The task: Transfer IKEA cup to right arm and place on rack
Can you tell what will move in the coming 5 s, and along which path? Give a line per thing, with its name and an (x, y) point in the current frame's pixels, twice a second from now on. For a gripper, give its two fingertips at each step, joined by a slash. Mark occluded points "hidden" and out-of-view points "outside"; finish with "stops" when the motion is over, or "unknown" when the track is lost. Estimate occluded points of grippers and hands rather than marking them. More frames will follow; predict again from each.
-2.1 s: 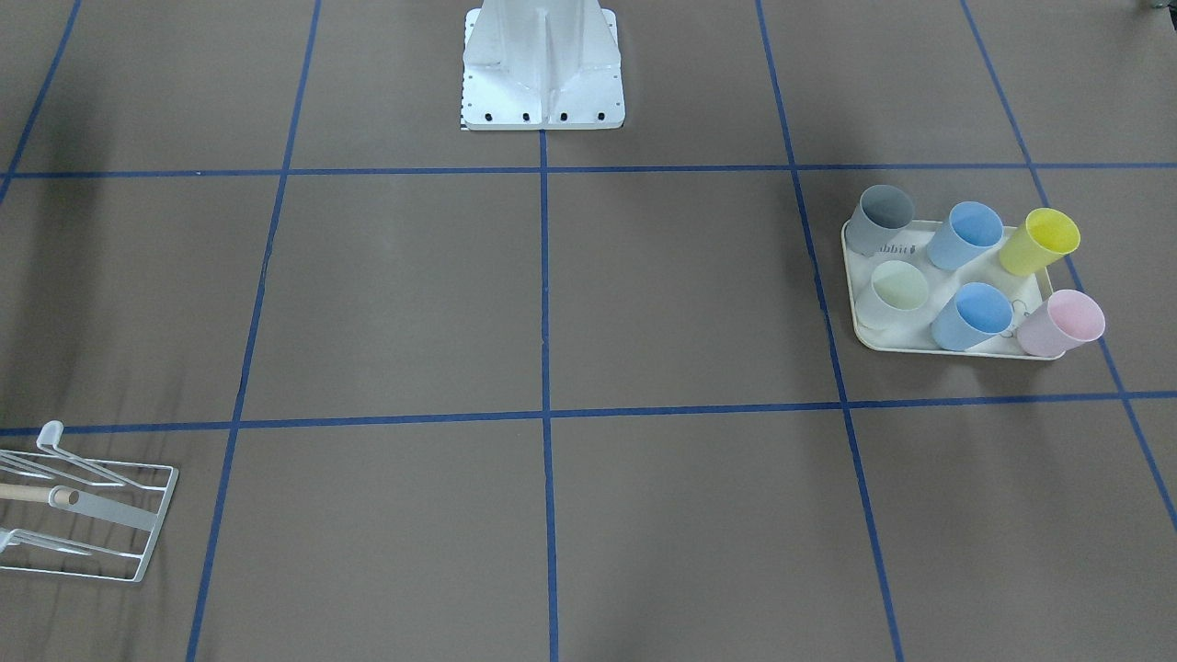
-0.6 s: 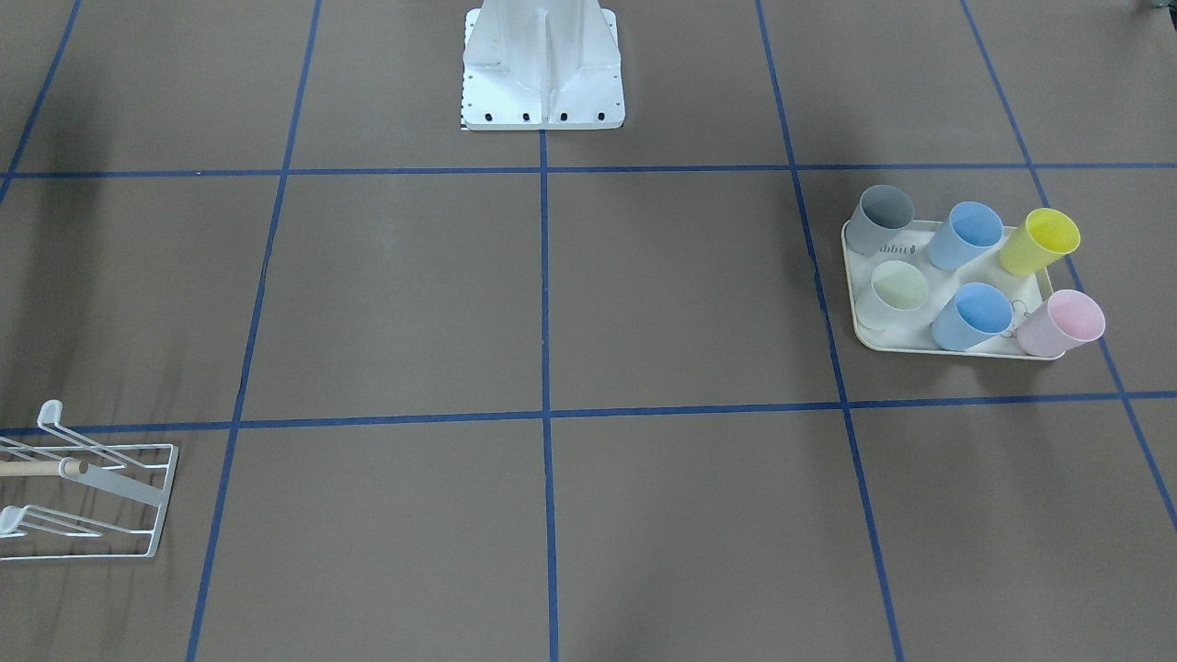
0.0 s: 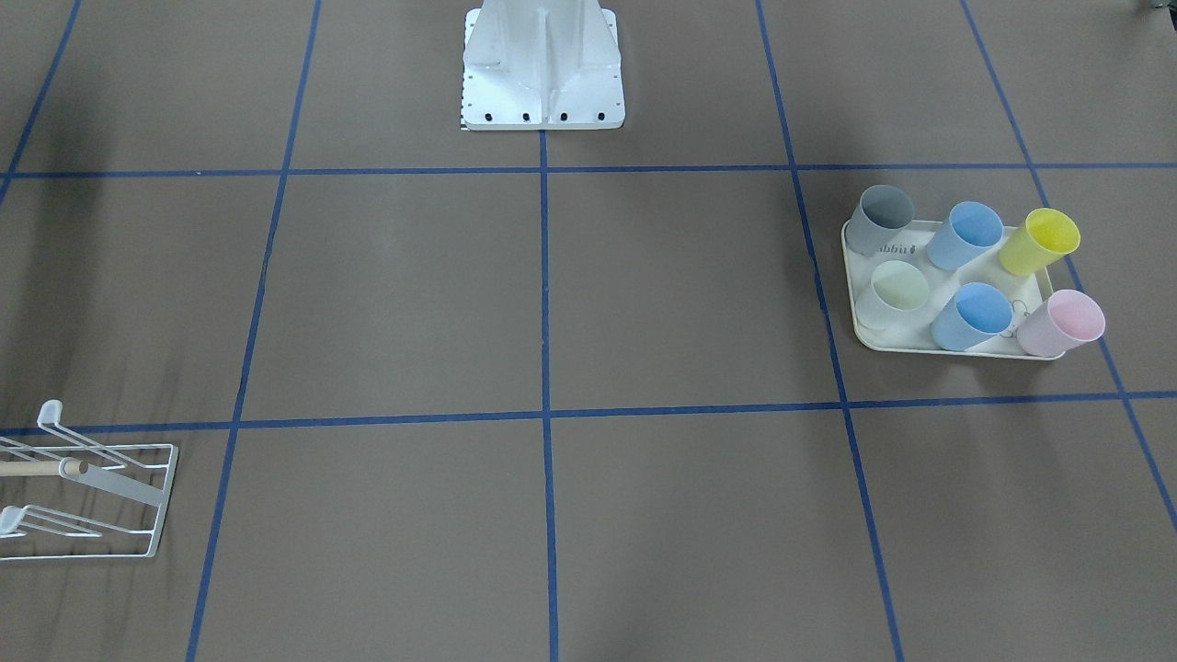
yellow cup: (1039, 241) (1039, 241) (1039, 241) (1039, 241) (1039, 241) (1039, 241) (1039, 240) (1044, 237) (1061, 236) (1079, 236) (977, 228)
robot's left gripper: outside outside outside/(1136, 242) (1168, 228)/(1107, 220) (1135, 228)/(1077, 219) (1109, 231)/(1055, 221) (1093, 234)/(1055, 228) (1069, 238)/(1067, 237) (1094, 234)/(1092, 234) (1119, 225)/(1117, 225) (1049, 233)/(1048, 233)
robot's right gripper: outside outside outside outside outside outside outside outside outside outside (27, 229)/outside

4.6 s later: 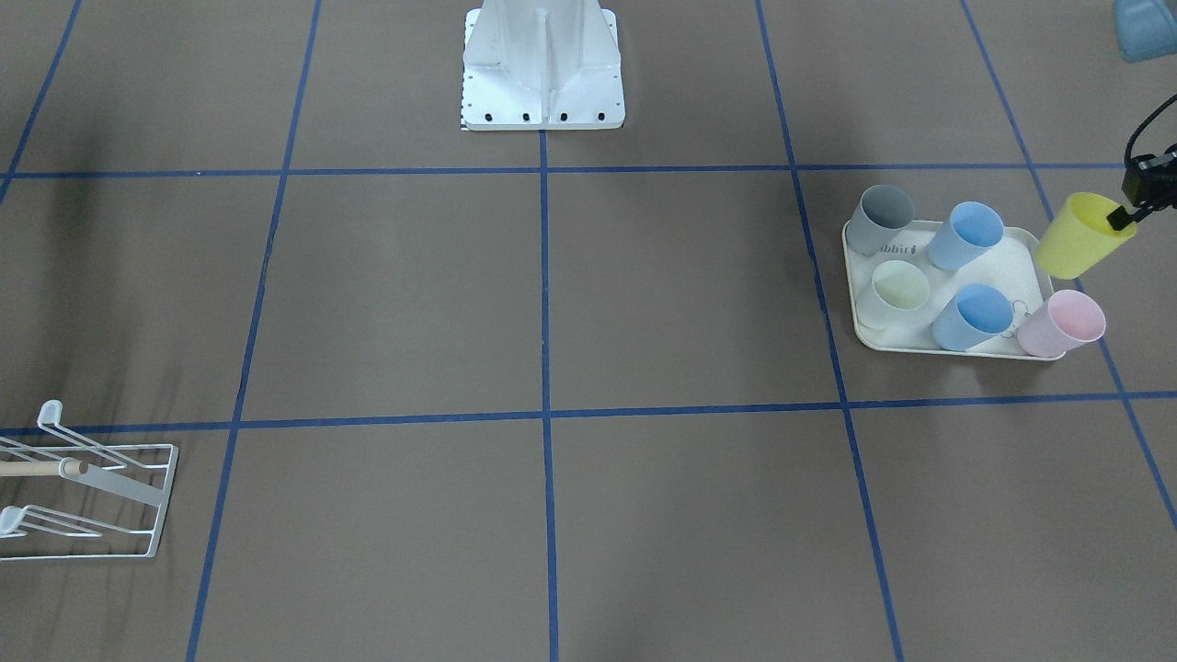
yellow cup: (1083, 235) (943, 225) (803, 215) (701, 208) (640, 204) (578, 201) (568, 155) (561, 128) (555, 104) (549, 81) (547, 74)
robot's left gripper: (1114, 226)/(1112, 226) (1008, 235)/(1007, 235) (812, 218)/(811, 218) (667, 180)/(666, 180) (616, 197)/(615, 197) (603, 189)/(603, 189) (596, 135)/(596, 135) (581, 99)/(581, 100) (572, 74)/(573, 75) (573, 63)/(573, 64) (571, 61)/(571, 61)
robot's right gripper: outside (50, 230)/outside (129, 230)/(79, 251) (201, 230)/(157, 252) (332, 203)/(298, 233) (407, 155)/(380, 204) (442, 96)/(426, 162) (488, 49)/(476, 126) (508, 41)/(497, 120) stops

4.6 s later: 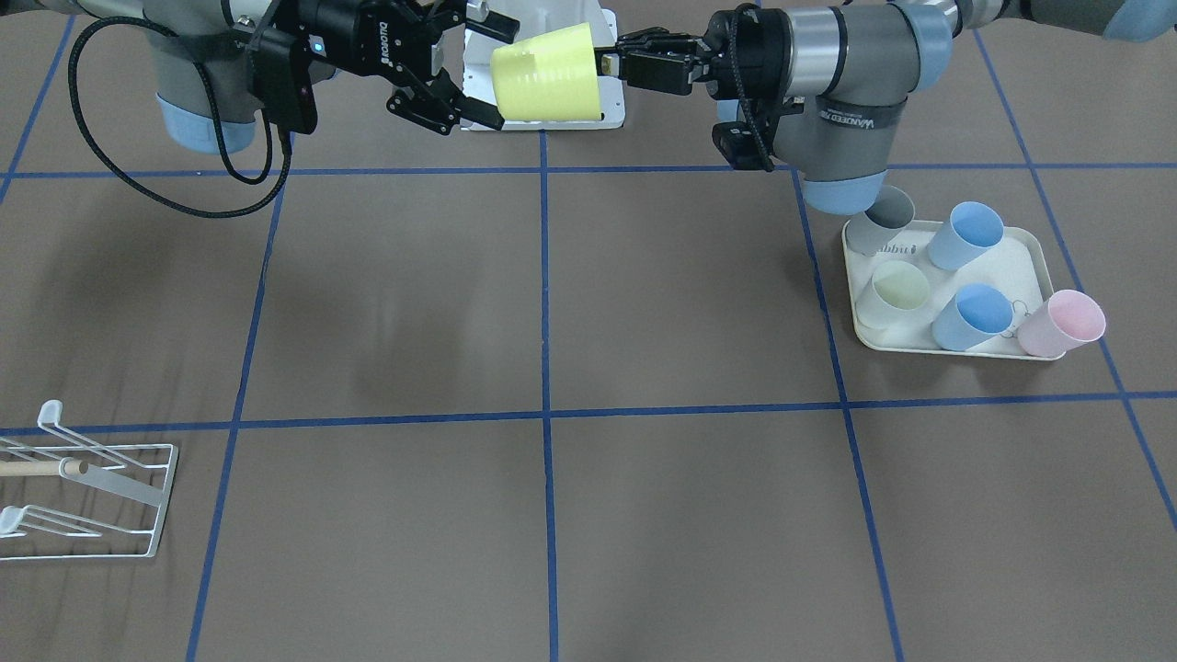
yellow cup: (548, 75) (546, 73) (544, 71) (541, 69) (536, 67) (530, 64) (476, 111) (420, 159) (390, 180) (358, 209) (298, 278)
robot's left gripper: (573, 62)/(573, 63) (571, 60)/(571, 61) (570, 58)/(570, 59) (567, 58)/(568, 59) (568, 55)/(572, 62) (620, 88)/(638, 101) (724, 202)/(730, 193) (908, 308)/(891, 300) (1093, 346)/(1038, 334) (1170, 338)/(1101, 332) (1157, 330)/(1091, 324)
robot's right gripper: (515, 39)/(504, 120) (516, 39)/(505, 119) (518, 35)/(507, 116) (524, 40)/(514, 110) (528, 44)/(519, 104) (510, 40)/(504, 102) (444, 98)/(438, 153) (379, 151)/(371, 197) (362, 158)/(354, 203) (350, 171)/(342, 214) (290, 251)/(268, 287)

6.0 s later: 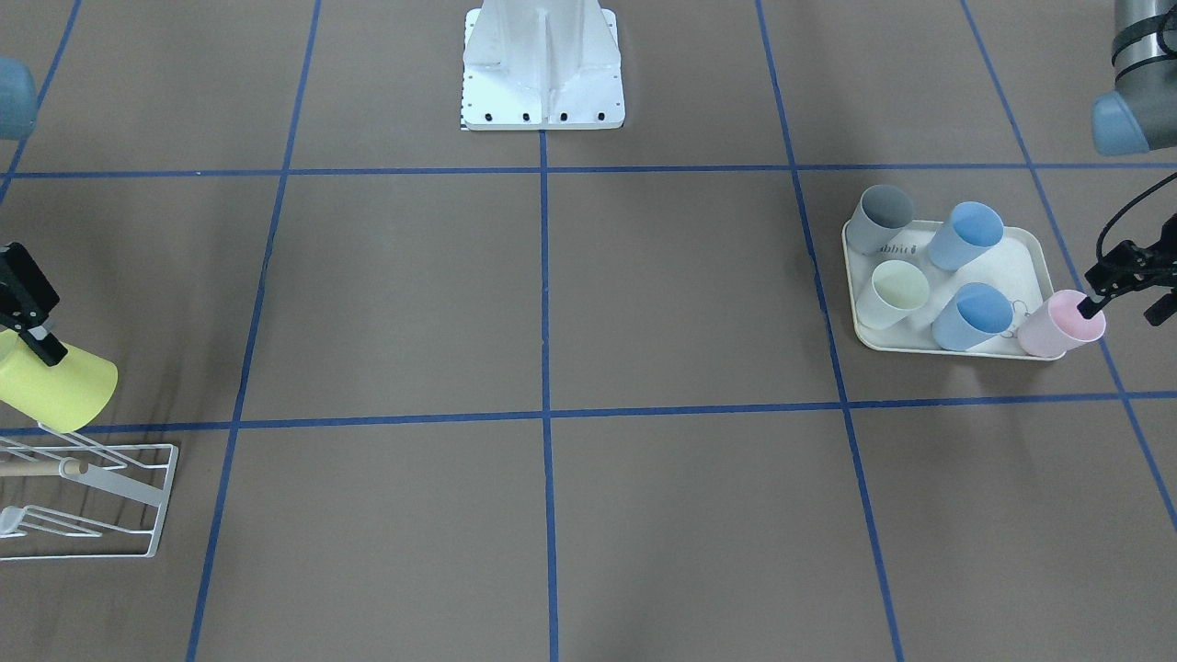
yellow cup: (55, 383) (46, 388) (38, 393) (44, 403) (66, 420) (74, 423) stops
pink cup: (1061, 324) (1061, 324) (1061, 324) (1061, 324) (1061, 324) (1061, 324) (1061, 324) (1061, 324) (1070, 320) (1079, 316) (1088, 313)
robot's left gripper: (1146, 321)/(1084, 315) (1144, 319)/(1082, 313) (1143, 319)/(1082, 312) (1143, 319)/(1082, 312) (1141, 319)/(1082, 316) (1144, 320)/(1087, 320) (1139, 319)/(1088, 322) (1119, 320)/(1079, 322) (1093, 320)/(1076, 321) (1071, 313)/(1070, 313) (1113, 310)/(1112, 310)
robot's right gripper: (57, 362)/outside (33, 354)/outside (28, 367)/outside (38, 382)/outside (47, 383)/outside (57, 371)/outside (72, 347)/outside (91, 322)/(17, 349) (128, 297)/(60, 322) (151, 287)/(84, 312) (220, 270)/(155, 294)

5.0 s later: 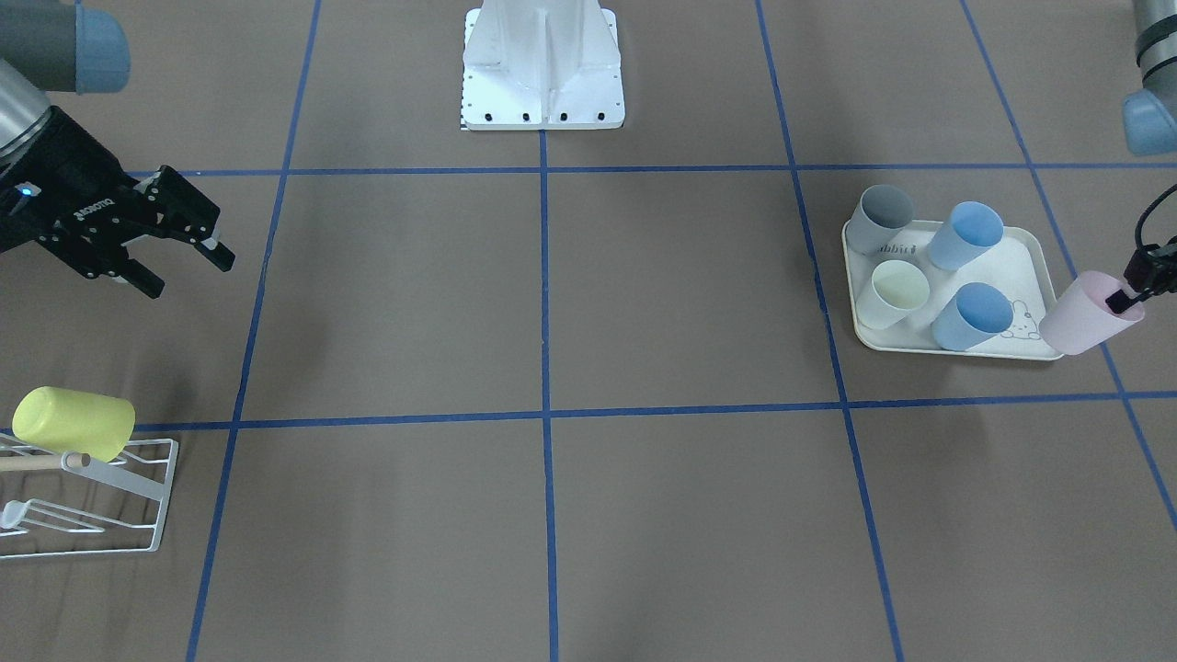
pink cup: (1089, 313) (953, 268) (816, 221) (657, 138) (511, 59) (502, 43) (494, 27) (487, 14) stops
robot's left gripper: (1113, 309)/(1112, 309) (1049, 271)/(1048, 271) (837, 218)/(836, 218) (600, 135)/(599, 135) (537, 67)/(537, 66) (522, 39)/(522, 38) (513, 19)/(513, 18) (511, 15)/(511, 15) (509, 13)/(509, 13) (510, 12)/(509, 8) (570, 54)/(571, 28)
robot's right gripper: (227, 267)/(162, 292) (290, 220)/(236, 253) (313, 165)/(279, 207) (346, 115)/(330, 165) (382, 51)/(387, 114) (414, 8)/(428, 78) outside/(449, 59) outside/(465, 50) outside/(473, 45) outside/(478, 37) (447, 5)/(460, 57)

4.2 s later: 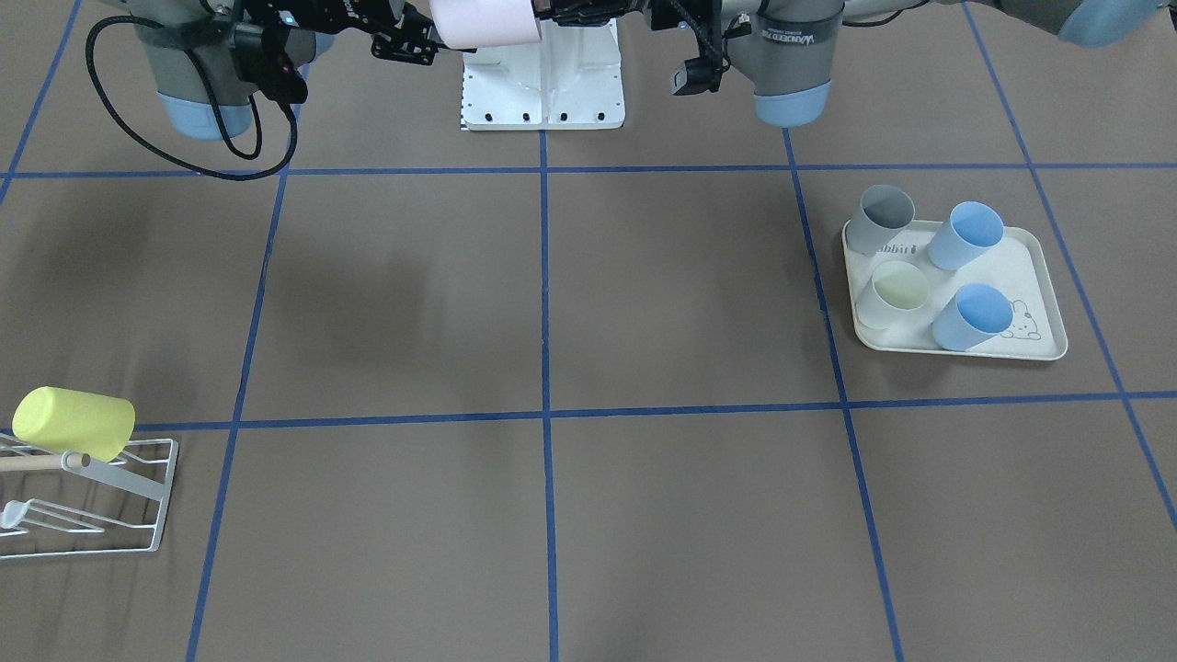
pink cup: (484, 11) (480, 14) (424, 54) (253, 171) (82, 289) hidden hidden hidden hidden hidden (0, 412)
robot's left gripper: (509, 13)/(509, 12) (519, 17)/(517, 1) (610, 90)/(615, 65) (712, 186)/(707, 161) (800, 230)/(779, 212) (866, 264)/(838, 246) (912, 283)/(877, 263) stops
robot's right gripper: outside/(476, 41) outside/(477, 38) (413, 53)/(423, 104) (267, 230)/(256, 269) (61, 315)/(21, 344) outside outside outside outside outside outside

